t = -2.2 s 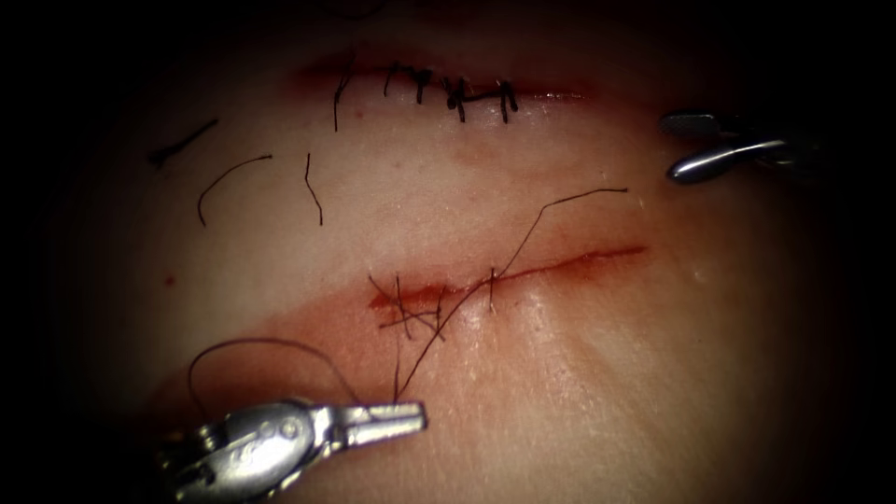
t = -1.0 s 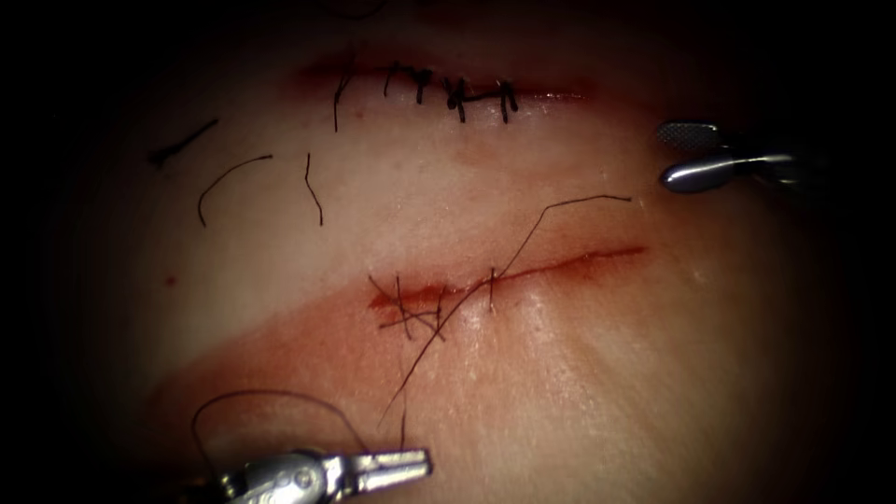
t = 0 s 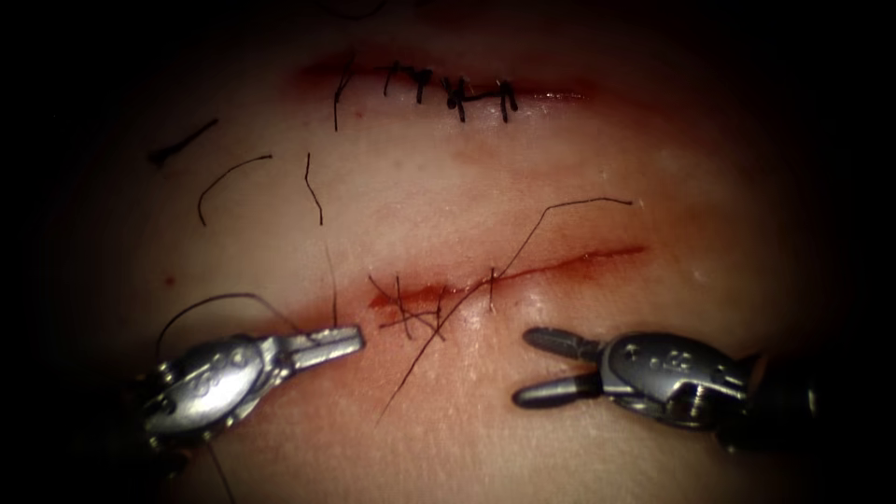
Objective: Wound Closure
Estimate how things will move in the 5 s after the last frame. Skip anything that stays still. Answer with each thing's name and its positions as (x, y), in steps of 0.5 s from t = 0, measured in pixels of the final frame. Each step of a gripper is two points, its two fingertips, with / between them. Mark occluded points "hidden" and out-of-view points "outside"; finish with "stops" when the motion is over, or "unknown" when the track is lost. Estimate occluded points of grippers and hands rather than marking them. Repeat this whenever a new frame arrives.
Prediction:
long black suture thread: (231, 350) (225, 353) (239, 365) (246, 368) (251, 372) (280, 372) (298, 380) (255, 387) (251, 369) (282, 325) (319, 339)
left gripper: (360, 332)/(363, 343) (346, 298)/(391, 412) (356, 315)/(398, 425) (358, 322)/(403, 423) (356, 327)/(411, 429) (353, 341)/(403, 446) (329, 354)/(372, 465) (235, 375)/(281, 489) (226, 348)/(275, 461) (306, 298)/(343, 385) (328, 335)/(342, 413)
right gripper: (525, 336)/(515, 399) (531, 342)/(521, 406) (502, 354)/(490, 419) (421, 349)/(410, 413) (327, 339)/(325, 363) (304, 322)/(304, 335) (305, 312)/(305, 322) (314, 317)/(313, 326) (348, 319)/(345, 330) (484, 321)/(477, 346) (523, 329)/(509, 378)

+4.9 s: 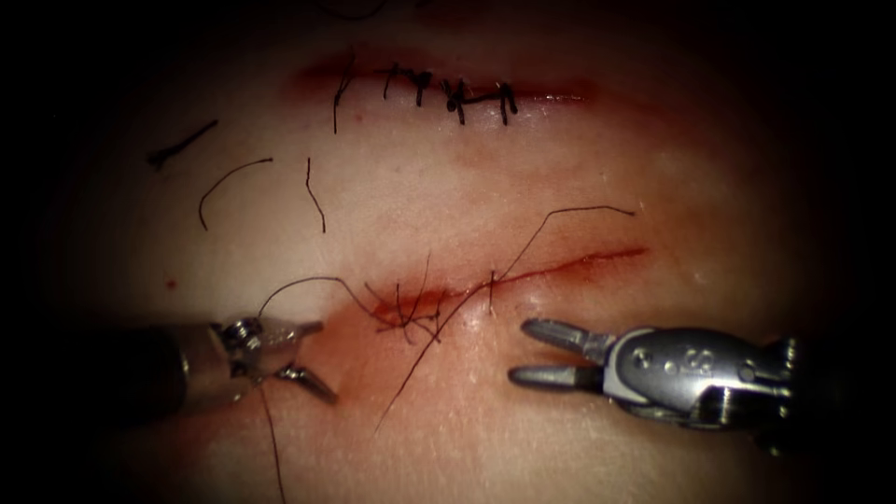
knotted black suture: (493, 284) (493, 284) (493, 284) (494, 283) (496, 282) (508, 275) (519, 267) (521, 260) (507, 239) (503, 246) (482, 252)
short black suture end: (574, 216) (574, 214) (574, 214) (574, 214) (574, 214) (574, 214) (574, 214) (581, 224) (543, 183) (550, 190) (554, 192)
left gripper: (322, 326)/(336, 400) (354, 371)/(365, 465) (380, 355)/(382, 429) (410, 343)/(412, 399) (426, 365)/(428, 383) (473, 348)/(474, 359) (513, 315)/(514, 327) (533, 260)/(533, 272) (540, 209)/(540, 220) (510, 221)/(510, 232) (441, 181)/(448, 311)
right gripper: (522, 326)/(508, 375) (526, 339)/(514, 388) (549, 348)/(536, 398) (552, 348)/(541, 398) (556, 345)/(545, 394) (528, 288)/(514, 337) (480, 248)/(470, 300) (466, 253)/(456, 297) (477, 276)/(465, 305) (517, 277)/(504, 305) (584, 283)/(559, 339)

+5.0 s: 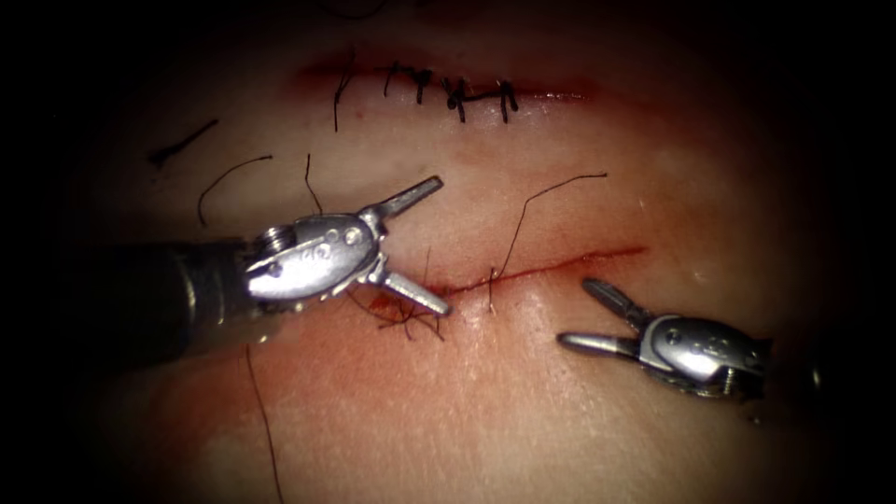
left gripper: (441, 181)/(448, 311) (406, 248)/(424, 362) (395, 302)/(405, 409) (400, 277)/(384, 390) (399, 269)/(381, 386) (402, 266)/(388, 382) (475, 168)/(493, 265) (568, 152)/(582, 222) (604, 148)/(615, 207) (606, 169)/(609, 198) (601, 168)/(599, 176)
right gripper: (584, 283)/(559, 339) (586, 313)/(560, 369) (580, 322)/(558, 386) (581, 275)/(567, 350) (582, 269)/(571, 346) (612, 293)/(606, 367) (616, 326)/(610, 396) (618, 356)/(610, 426) (616, 374)/(607, 444) (614, 378)/(605, 448) (592, 331)/(579, 396)

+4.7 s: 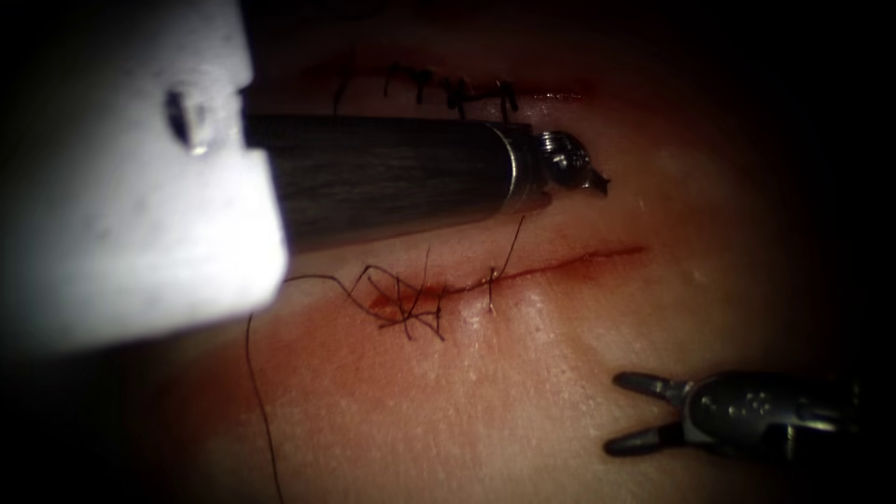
knotted black suture: (472, 258) (469, 256) (466, 256) (465, 257) (466, 261) (463, 264) (447, 278) (437, 286) stops
short black suture end: (556, 193) (555, 182) (541, 176) (538, 173) (542, 179) (527, 182) (448, 176) (384, 177) (342, 190) (326, 201) (410, 204)
left gripper: (608, 182)/(606, 190) (596, 159)/(595, 167) (578, 158)/(577, 168) (571, 158)/(570, 169) (575, 164)/(575, 176) (565, 165)/(564, 176) (493, 147)/(492, 159) (426, 131)/(432, 155) (368, 114)/(388, 172) (337, 100)/(369, 185) (413, 95)/(452, 179)
right gripper: (613, 378)/(605, 448) (578, 300)/(562, 362) (542, 234)/(519, 290) (509, 208)/(485, 258) (475, 200)/(451, 248) (472, 205)/(447, 254) (504, 219)/(483, 269) (533, 238)/(515, 289) (561, 263)/(544, 315) (581, 286)/(565, 339) (573, 300)/(556, 353)

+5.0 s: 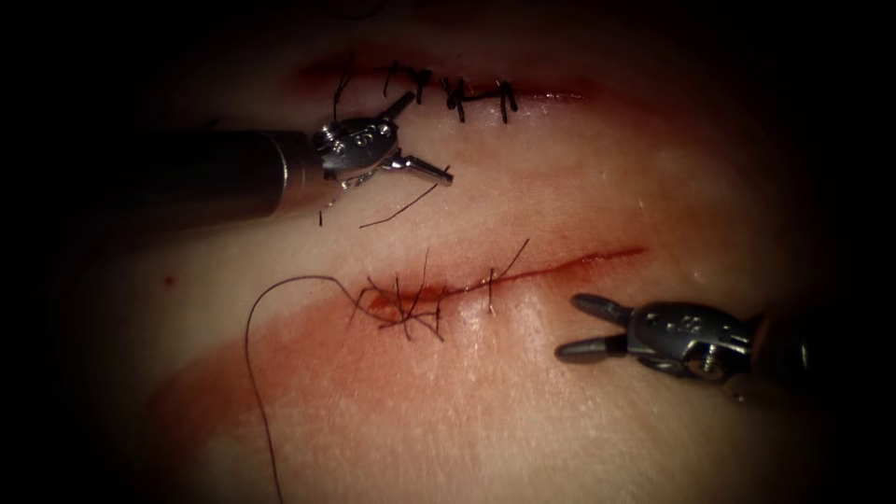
knotted black suture: (437, 288) (437, 291) (437, 292) (437, 293) (437, 295) (438, 300) (440, 304) stops
short black suture end: (410, 204) (402, 190) (348, 201) (294, 211) (263, 236) (260, 246) (244, 232) (239, 206) (280, 226) (270, 216) (224, 240)
left gripper: (413, 95)/(452, 179) (379, 74)/(407, 161) (336, 84)/(354, 175) (293, 94)/(301, 189) (281, 121)/(277, 217) (287, 144)/(280, 236) (264, 120)/(257, 212) (260, 95)/(258, 190) (287, 111)/(295, 205) (264, 120)/(271, 209) (214, 151)/(221, 240)
right gripper: (573, 300)/(556, 353) (570, 311)/(552, 365) (568, 316)/(550, 371) (565, 322)/(548, 376) (564, 326)/(546, 380) (561, 330)/(544, 383) (560, 332)/(543, 386) (557, 337)/(541, 392) (554, 343)/(538, 398) (550, 351)/(535, 405) (550, 353)/(536, 407)

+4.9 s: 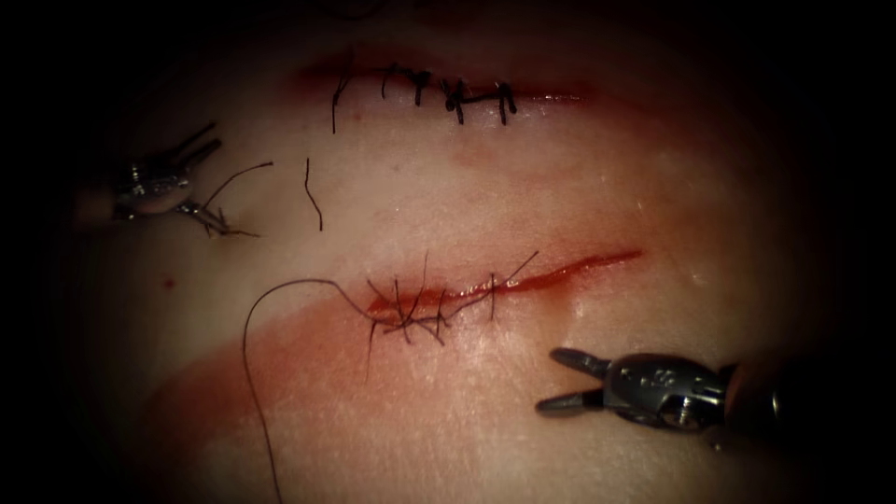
short black suture end: (230, 227) (203, 291) (243, 220) (318, 171) (386, 198) (368, 255) (301, 279) (259, 295) (200, 346) (181, 353) (262, 302)
left gripper: (220, 143)/(225, 231) (192, 185)/(201, 277) (190, 124)/(239, 197) (242, 90)/(310, 155) (319, 119)/(377, 195) (321, 164)/(358, 258) (276, 177)/(294, 276) (265, 206)/(258, 298) (218, 253)/(199, 346) (211, 248)/(189, 339) (299, 212)/(270, 305)
right gripper: (550, 353)/(536, 407) (550, 353)/(536, 407) (547, 339)/(531, 394) (541, 334)/(525, 390) (535, 342)/(520, 398) (533, 345)/(517, 401) (531, 347)/(516, 403) (528, 349)/(511, 405) (528, 361)/(511, 417) (517, 368)/(501, 424) (517, 376)/(503, 433)

